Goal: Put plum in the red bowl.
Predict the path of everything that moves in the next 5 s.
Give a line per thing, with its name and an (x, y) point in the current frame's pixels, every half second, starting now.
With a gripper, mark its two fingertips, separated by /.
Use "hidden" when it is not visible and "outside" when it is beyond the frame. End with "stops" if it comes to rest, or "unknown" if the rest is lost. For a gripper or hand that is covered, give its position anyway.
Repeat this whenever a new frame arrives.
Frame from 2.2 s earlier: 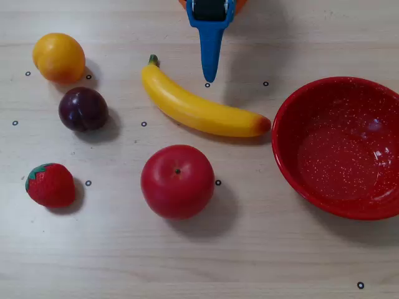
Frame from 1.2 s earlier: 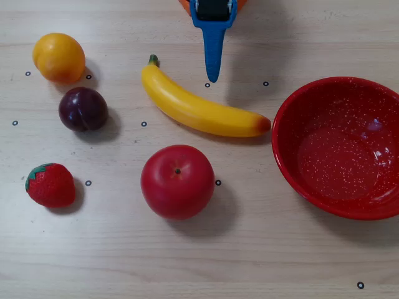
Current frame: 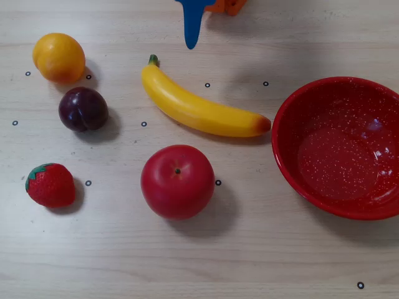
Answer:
blue robot gripper: (191, 48)/(191, 45) (143, 42)/(145, 39) (77, 72)/(89, 45) (49, 114)/(69, 58) (55, 138)/(75, 71) (71, 154)/(87, 83) (82, 165)/(94, 91) (86, 168)/(95, 93) (89, 164)/(95, 93) (91, 159)/(95, 93) (91, 151)/(93, 93)

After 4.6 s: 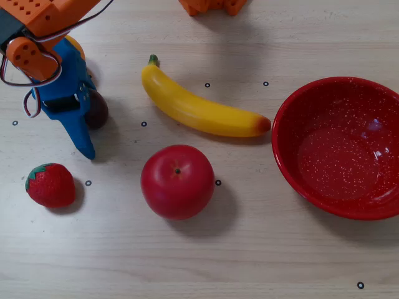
dark purple plum: (84, 109) (84, 109) (84, 110) (71, 96) (84, 48) (191, 3) (299, 34) (337, 100) (336, 143) (330, 176) (330, 177)
blue robot gripper: (92, 158)/(95, 93) (91, 149)/(93, 93) (91, 143)/(92, 93) (71, 132)/(81, 79) (79, 83)/(94, 39) (196, 31)/(192, 5) (322, 62)/(287, 34) (371, 132)/(315, 96) (383, 155)/(318, 118) (363, 138)/(309, 112) (279, 95)/(275, 91)

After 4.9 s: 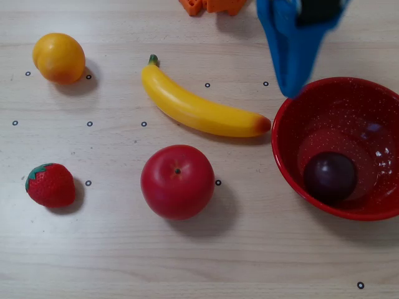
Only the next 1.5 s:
dark purple plum: (330, 177) (327, 175) stops
blue robot gripper: (292, 97)/(287, 93) (229, 87)/(228, 83) (200, 86)/(201, 82) (199, 84)/(200, 80)

